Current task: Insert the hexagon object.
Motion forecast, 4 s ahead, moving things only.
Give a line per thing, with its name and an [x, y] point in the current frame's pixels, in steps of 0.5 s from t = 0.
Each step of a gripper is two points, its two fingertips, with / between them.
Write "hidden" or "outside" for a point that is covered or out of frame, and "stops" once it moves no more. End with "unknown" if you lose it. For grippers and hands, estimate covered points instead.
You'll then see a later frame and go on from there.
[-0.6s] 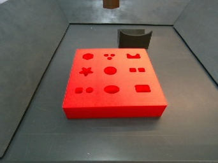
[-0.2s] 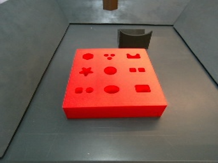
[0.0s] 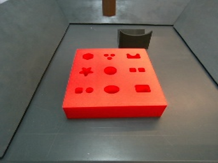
brown hexagonal peg: [109, 5] [101, 16] [93, 28] [91, 35] [87, 38] [87, 41] [87, 45] [88, 50] [88, 54]
gripper: outside [101, 9]/[86, 11] [97, 24]/[83, 25] [97, 32]/[83, 32] [94, 35]/[81, 35] [91, 37]/[78, 37] [93, 41]/[80, 41] [91, 45]/[79, 45] [94, 53]/[81, 53]

